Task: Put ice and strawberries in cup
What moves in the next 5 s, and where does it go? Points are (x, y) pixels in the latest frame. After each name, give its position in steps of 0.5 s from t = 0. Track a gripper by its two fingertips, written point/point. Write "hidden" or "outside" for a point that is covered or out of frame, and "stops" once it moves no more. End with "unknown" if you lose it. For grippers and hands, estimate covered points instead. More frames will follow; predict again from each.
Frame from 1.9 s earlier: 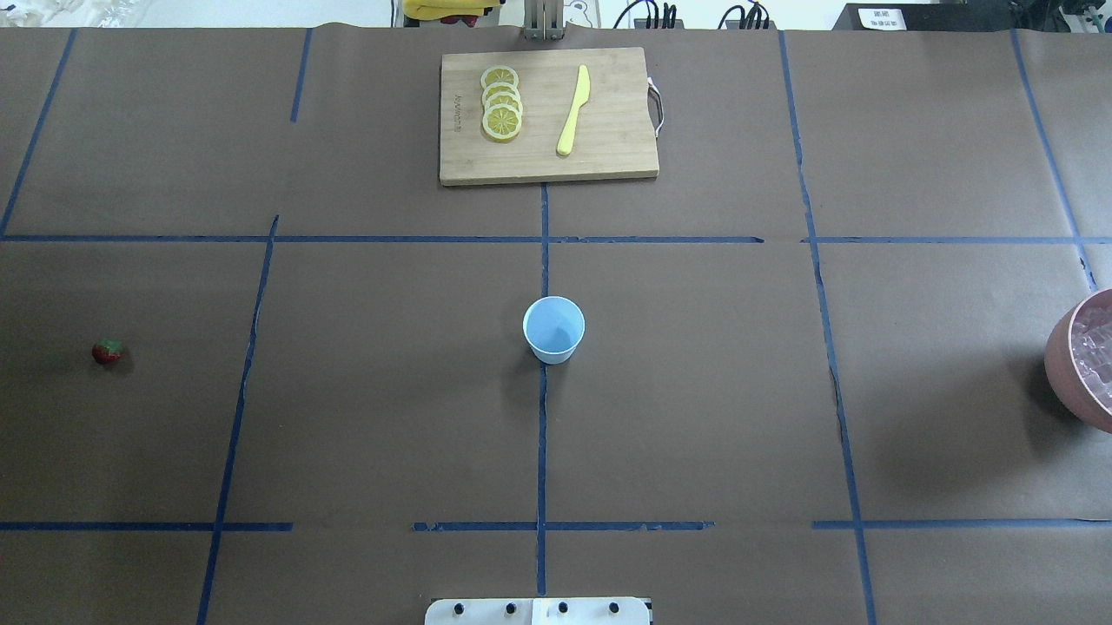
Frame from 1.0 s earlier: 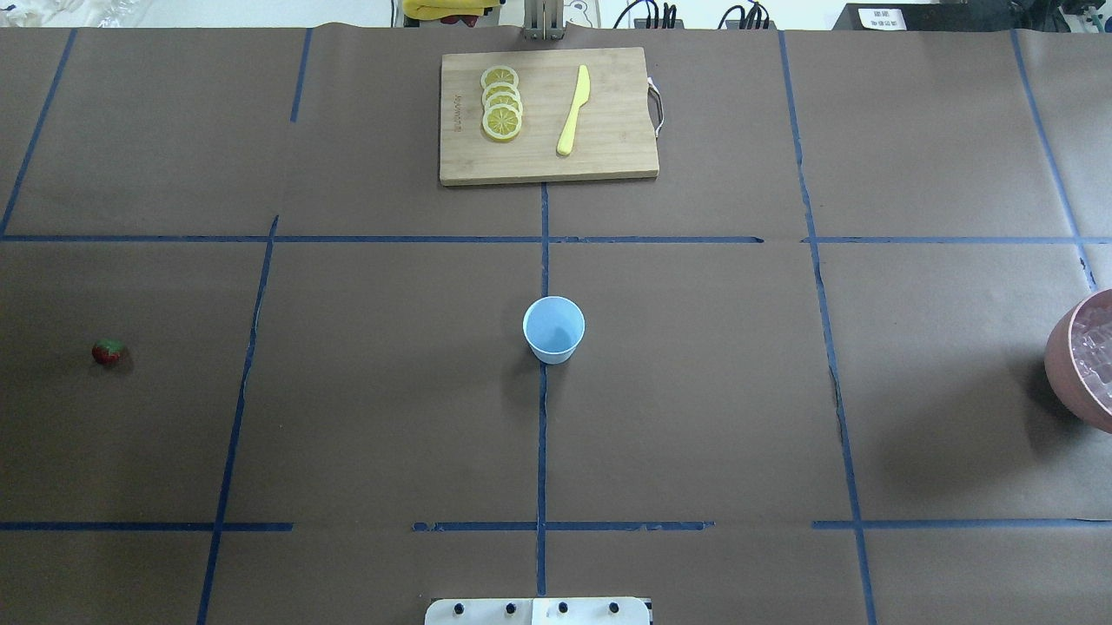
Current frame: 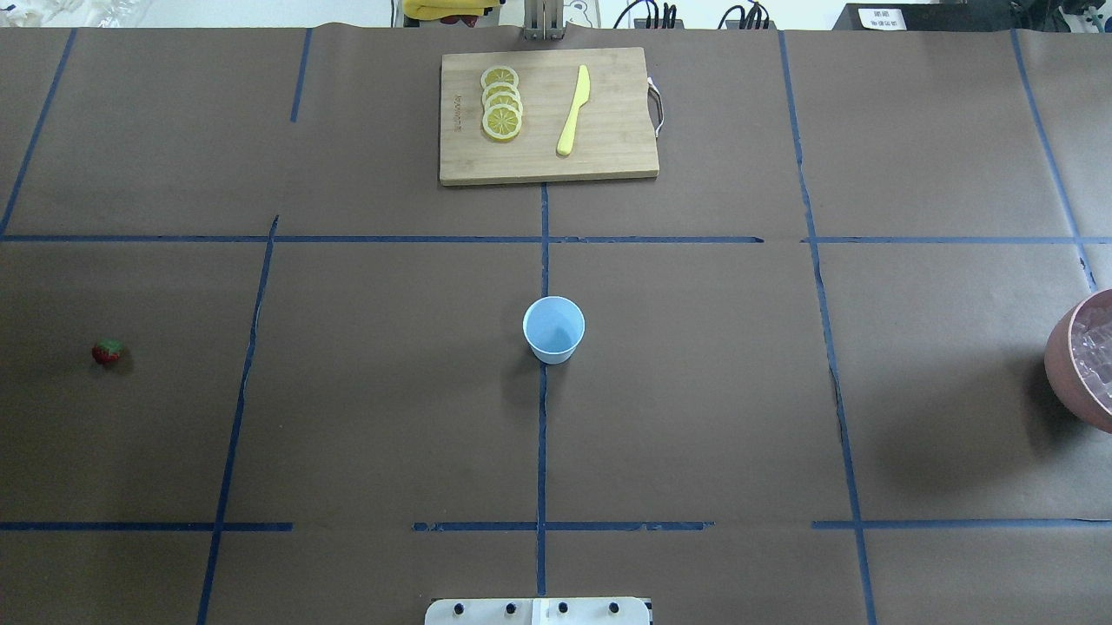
clear ice cube: hidden hidden hidden hidden hidden hidden hidden (936, 249) (739, 272) (572, 293) hidden
right gripper: outside outside outside (1103, 349)/(1110, 352) outside outside outside (932, 247)/(944, 245) (733, 272)/(747, 269) (561, 293)/(577, 293) (546, 307)/(563, 307)

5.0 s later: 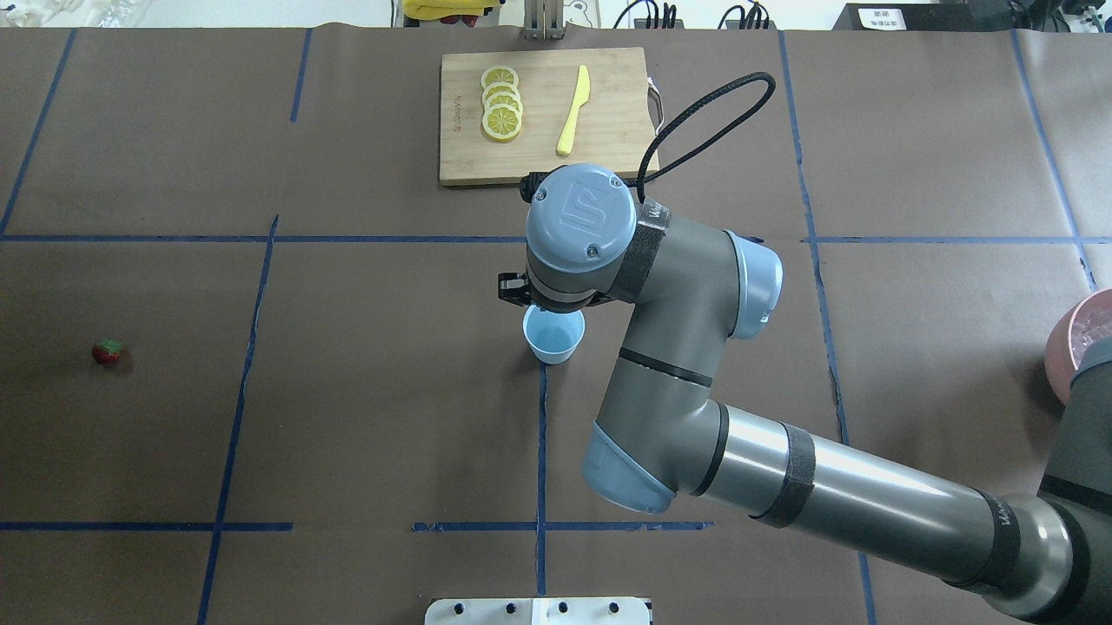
right gripper: (546, 307)/(563, 307) (543, 319)/(565, 319) (559, 317)/(586, 315) (615, 288)/(640, 282) (781, 268)/(802, 261) outside outside outside outside outside outside

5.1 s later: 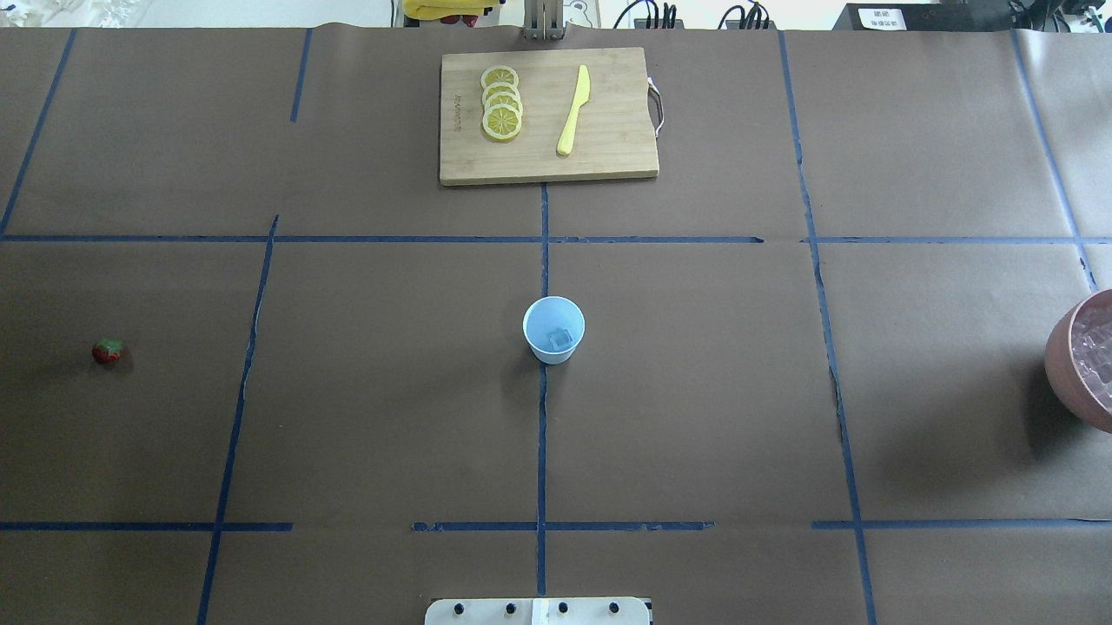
clear ice cube: hidden hidden hidden hidden hidden hidden (1095, 339) (1002, 306) (864, 284) (706, 312) (595, 340)
right gripper: outside outside outside outside outside outside (1091, 333)/(1103, 339) (997, 305)/(1010, 303) (857, 284)/(876, 282) (695, 312)/(719, 310) (584, 340)/(607, 340)

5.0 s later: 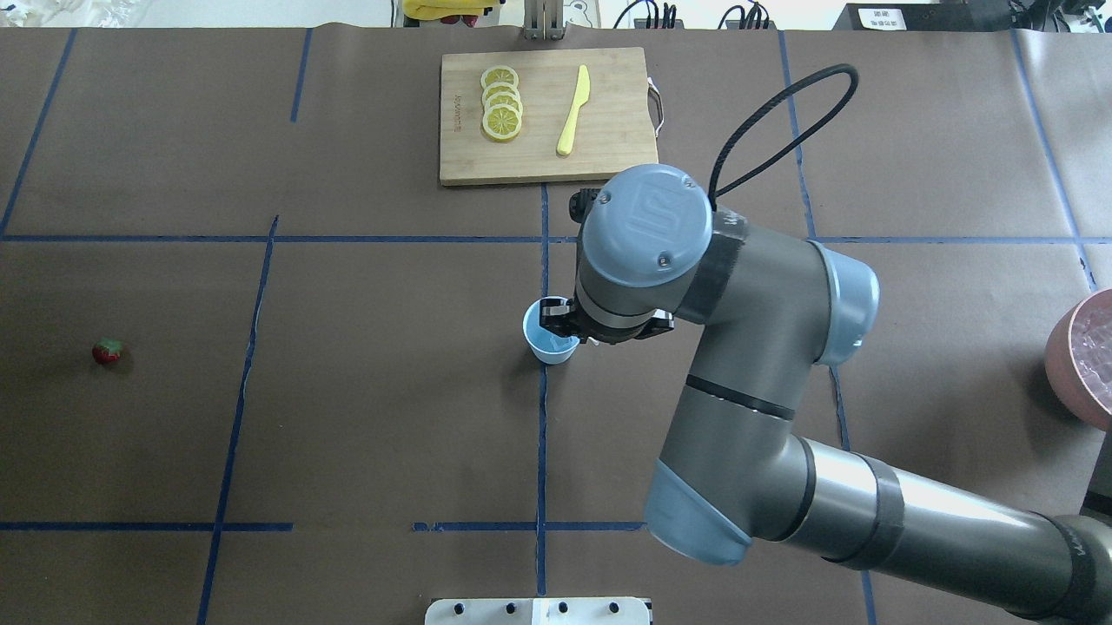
clear ice cube: (592, 340) hidden hidden (544, 342) stops
right gripper: (582, 340)/(605, 340) (542, 324)/(563, 324) (540, 321)/(563, 321) (535, 321)/(566, 321) (582, 298)/(610, 293) (742, 298)/(766, 294) (934, 316)/(953, 319) (1065, 328)/(1081, 335) outside outside outside

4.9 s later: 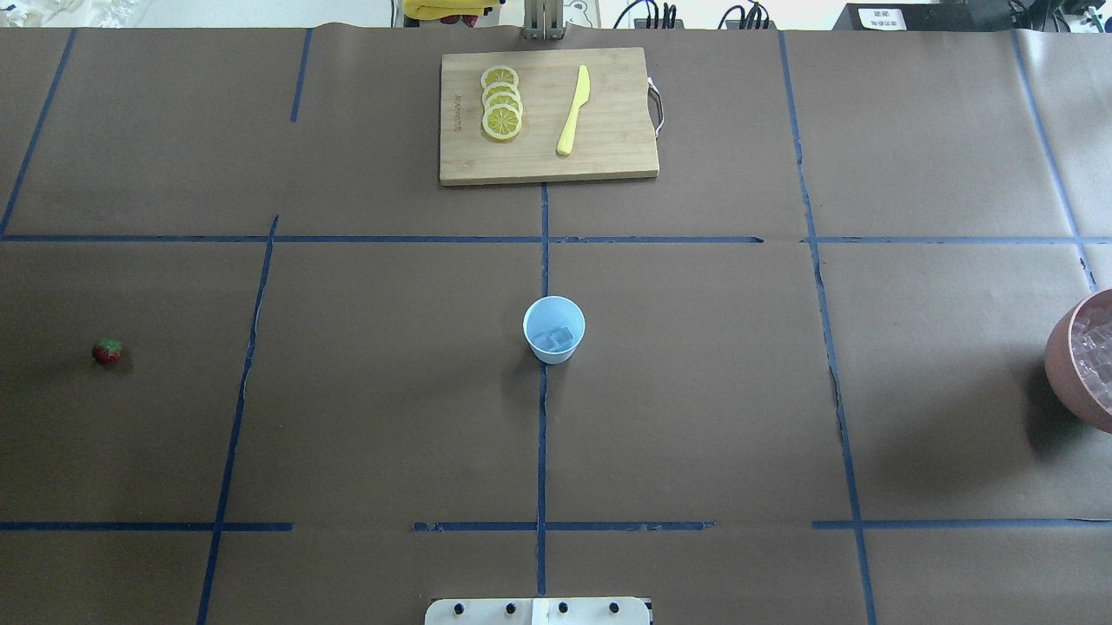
clear ice cube: hidden hidden hidden (950, 231) (830, 245) (646, 265) (592, 294) (556, 323) stops
right gripper: outside outside outside (949, 227)/(959, 233) (824, 243)/(840, 246) (636, 267)/(659, 267) (582, 294)/(603, 294) (542, 315)/(569, 315) (536, 313)/(568, 313) (564, 258)/(594, 249) (716, 188)/(740, 174)

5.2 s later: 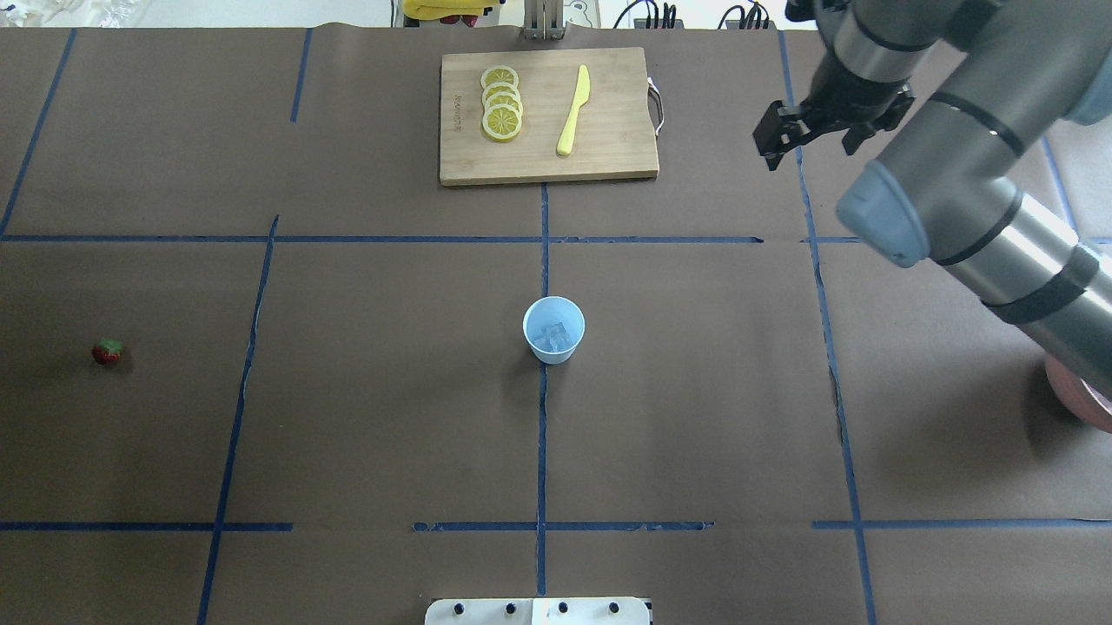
right gripper: (770, 167)/(792, 151) (982, 151)/(997, 142) outside outside outside outside outside outside outside outside outside
left gripper: outside outside outside outside (36, 302)/(14, 299) (72, 321)/(47, 318) (115, 344)/(87, 341) (128, 349)/(98, 346) (127, 350)/(99, 350) stops

